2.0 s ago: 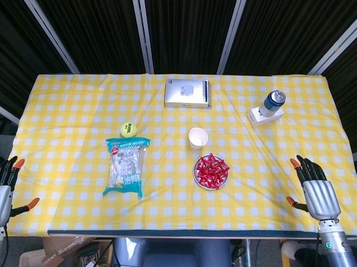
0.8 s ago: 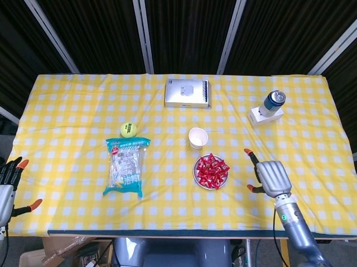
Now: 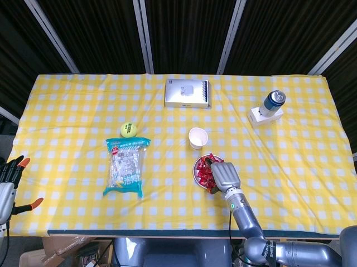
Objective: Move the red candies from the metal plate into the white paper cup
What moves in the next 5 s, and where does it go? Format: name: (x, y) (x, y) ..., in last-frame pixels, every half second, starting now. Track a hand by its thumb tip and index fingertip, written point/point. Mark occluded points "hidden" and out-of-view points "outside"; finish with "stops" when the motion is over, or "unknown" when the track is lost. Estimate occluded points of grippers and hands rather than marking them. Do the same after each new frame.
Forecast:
red wrapped candy: (208, 169) (208, 169) (207, 171) (205, 169) (204, 160) (201, 142) (200, 130) (197, 132) (195, 137) (194, 140) (194, 140)
right hand: (208, 190)/(206, 160) (210, 186)/(210, 156) (211, 184)/(211, 160) (209, 177)/(209, 162) (208, 163)/(210, 156) (204, 145)/(206, 140) (204, 134)/(205, 129) (201, 136)/(202, 130) (201, 138)/(201, 126) (201, 141)/(200, 125) (210, 164)/(207, 142)

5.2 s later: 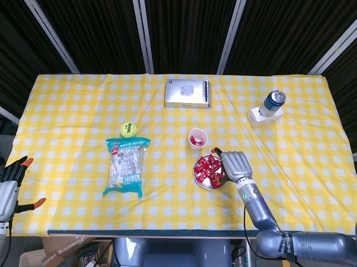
red wrapped candy: (202, 163) (202, 163) (202, 163) (204, 168) (206, 171) (208, 166) (209, 150) (201, 137) (195, 138) stops
right hand: (216, 178)/(213, 152) (211, 183)/(208, 157) (206, 182)/(204, 156) (206, 180)/(206, 163) (205, 177)/(207, 168) (204, 167)/(205, 164) (206, 151)/(206, 148) (197, 139)/(197, 135) (192, 140)/(191, 136) (191, 143)/(190, 121) (197, 154)/(195, 130)

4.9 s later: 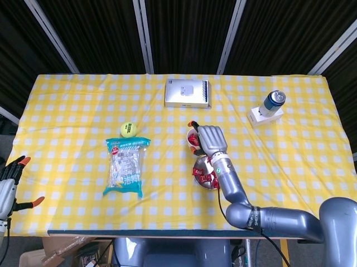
red wrapped candy: (215, 179) (215, 179) (215, 179) (215, 179) (214, 178) (209, 176) (201, 173) (200, 162) (198, 143) (195, 137) (191, 137)
red wrapped candy: (216, 184) (216, 184) (216, 184) (216, 184) (215, 184) (212, 181) (206, 180) stops
red wrapped candy: (215, 172) (215, 172) (215, 172) (215, 172) (213, 173) (208, 173) (200, 171) stops
red wrapped candy: (205, 179) (205, 179) (205, 179) (205, 179) (204, 178) (202, 179) (198, 181) stops
right hand: (192, 148)/(189, 125) (218, 176)/(216, 150) (216, 186)/(215, 163) (217, 187)/(217, 165) (217, 186)/(217, 165) (214, 183)/(213, 166) (206, 179)/(206, 168) (205, 169)/(205, 161) (204, 151)/(204, 144) (201, 143)/(200, 135) (198, 143)/(196, 133)

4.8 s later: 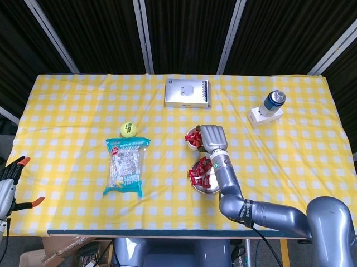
red wrapped candy: (200, 171) (200, 171) (200, 171) (200, 171) (200, 171) (201, 172) (202, 176) (204, 179) (204, 182) stops
red wrapped candy: (197, 181) (197, 181) (197, 181) (197, 181) (197, 181) (197, 182) (199, 184) (200, 186) (199, 188) stops
right hand: (198, 143)/(197, 136) (197, 142)/(195, 129) (199, 147)/(196, 131) (208, 181)/(205, 157) (207, 187)/(205, 163) (206, 187)/(202, 164) (205, 189)/(202, 169) (208, 190)/(204, 172) (212, 190)/(210, 177) (212, 189)/(211, 181) (208, 181)/(208, 173)

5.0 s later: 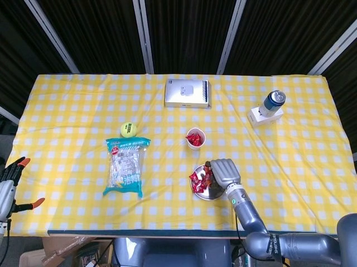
red wrapped candy: (208, 176) (200, 149) (199, 137) stops
red wrapped candy: (204, 182) (204, 182) (204, 182) (204, 182) (204, 182) (204, 182) (204, 183) (205, 186) (204, 183) (202, 158) (200, 139)
right hand: (208, 181)/(208, 173) (200, 154)/(200, 146) (197, 142)/(197, 135) (200, 148)/(197, 131) (212, 173)/(207, 155) (208, 191)/(203, 169) (206, 194)/(202, 175) (205, 192)/(204, 182) (204, 188)/(204, 180) (201, 162)/(201, 155) (198, 143)/(199, 136)

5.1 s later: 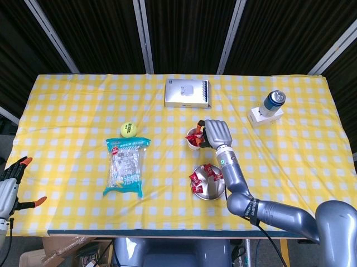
red wrapped candy: (198, 189) (198, 189) (198, 189) (198, 189) (198, 189) (198, 189) (199, 191) (200, 192) (201, 190) (200, 162) (200, 140)
right hand: (197, 140)/(198, 133) (196, 142)/(194, 127) (197, 151)/(194, 130) (200, 172)/(196, 151) (199, 191)/(194, 173) (200, 196)/(196, 181) (201, 196)/(198, 186) (202, 192)/(199, 188) (202, 190)/(200, 187) (202, 162)/(200, 159) (203, 141)/(201, 137)

